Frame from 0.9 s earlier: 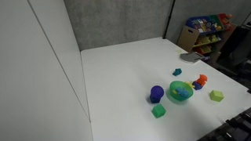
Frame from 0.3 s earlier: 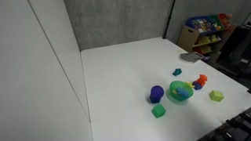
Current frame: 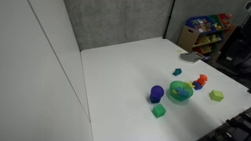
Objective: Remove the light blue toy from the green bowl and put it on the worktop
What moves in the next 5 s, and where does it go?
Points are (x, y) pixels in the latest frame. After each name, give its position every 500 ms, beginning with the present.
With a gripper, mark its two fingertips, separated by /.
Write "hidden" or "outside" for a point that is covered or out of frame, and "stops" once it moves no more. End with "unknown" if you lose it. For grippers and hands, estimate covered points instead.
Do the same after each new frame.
light blue toy: (182, 92) (182, 92) (182, 92) (182, 92) (182, 92) (182, 92) (182, 92) (182, 92) (182, 92) (183, 91) (182, 85)
gripper: (242, 59)/(228, 65) (229, 59)/(215, 63) (228, 61)/(214, 63) (223, 69)/(209, 70) (209, 75)/(196, 77) (198, 83)/(187, 86) (193, 90)/(182, 94) (187, 90)/(177, 94) (186, 89)/(176, 93) (184, 90)/(179, 93) (181, 85)/(179, 86)

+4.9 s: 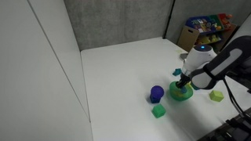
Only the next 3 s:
light blue toy: (182, 88) (182, 75) (189, 66) (189, 70) (189, 75) (189, 80) (189, 80)
gripper: (182, 87)/(180, 88) (182, 75)/(180, 75) (188, 65)/(187, 65) (192, 66)/(188, 68) (195, 62)/(184, 65) (197, 54)/(185, 58) (212, 47)/(198, 51)

